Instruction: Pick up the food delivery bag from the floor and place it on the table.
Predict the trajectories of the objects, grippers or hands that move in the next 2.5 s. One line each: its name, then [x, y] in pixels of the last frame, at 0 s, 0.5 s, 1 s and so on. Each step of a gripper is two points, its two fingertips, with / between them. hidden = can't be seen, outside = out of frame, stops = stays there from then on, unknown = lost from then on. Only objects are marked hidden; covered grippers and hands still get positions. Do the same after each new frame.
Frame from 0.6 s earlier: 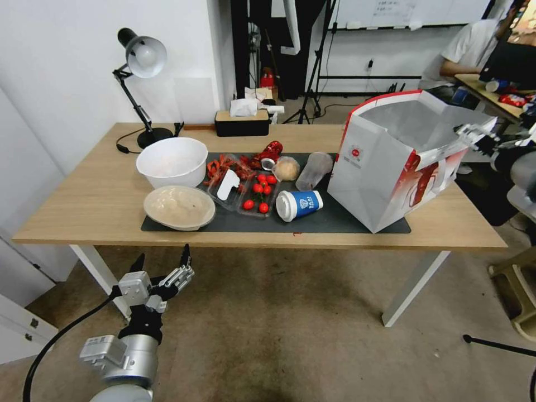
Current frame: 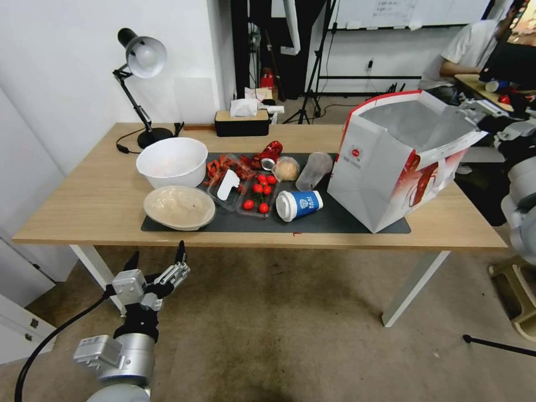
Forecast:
robot's left gripper: [140, 251]/[183, 241] [137, 250]/[181, 240] [134, 245]/[178, 236] [127, 241]/[175, 233] [134, 247]/[180, 240] [141, 254]/[186, 248]
robot's right gripper: [510, 93]/[461, 83] [495, 91]/[444, 88] [469, 88]/[418, 98] [428, 151]/[376, 165] [425, 240]/[374, 240] [403, 267]/[356, 265]

